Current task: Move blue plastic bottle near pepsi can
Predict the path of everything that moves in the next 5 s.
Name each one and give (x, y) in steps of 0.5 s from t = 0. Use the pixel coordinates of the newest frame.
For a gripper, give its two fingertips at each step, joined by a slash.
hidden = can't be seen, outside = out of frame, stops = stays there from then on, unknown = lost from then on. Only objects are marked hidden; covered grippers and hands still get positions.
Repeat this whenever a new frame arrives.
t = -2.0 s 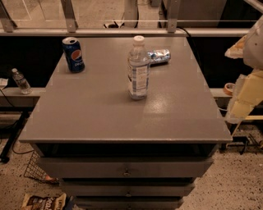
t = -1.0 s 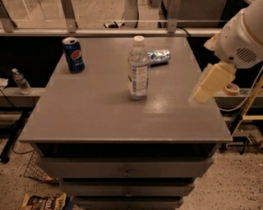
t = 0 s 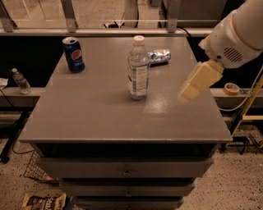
clear plastic bottle with blue label: (138, 69) (138, 69) (138, 69) (138, 69) (138, 69) (138, 69) (138, 69) (137, 68) (137, 64) (130, 59) (122, 53)
robot gripper: (181, 99)/(200, 45) (159, 100)/(185, 49) (143, 99)/(172, 53) (130, 93)/(160, 52) (118, 87)/(150, 48) (116, 84)/(145, 46) (115, 80)/(140, 45) (124, 75)/(133, 57) (125, 70)/(134, 53) (119, 65)/(127, 49) (112, 60)/(121, 44)

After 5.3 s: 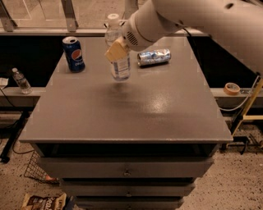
clear plastic bottle with blue label: (118, 49) (105, 44) (97, 44) (91, 47) (88, 49) (87, 50) (87, 50) (86, 51) (85, 51) stops
robot gripper: (108, 57)/(116, 41) (95, 52)/(103, 36) (87, 52)/(95, 36) (82, 54)/(90, 39) (79, 55)/(88, 40) (78, 56)/(87, 41) (78, 57)/(87, 42) (77, 58)/(86, 41) (73, 63)/(85, 38) (70, 67)/(85, 35) (70, 67)/(86, 34)

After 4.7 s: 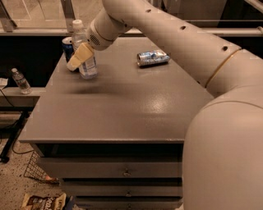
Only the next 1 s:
robot gripper: (69, 67)/(86, 34) (75, 66)/(91, 33) (90, 64)/(106, 30)

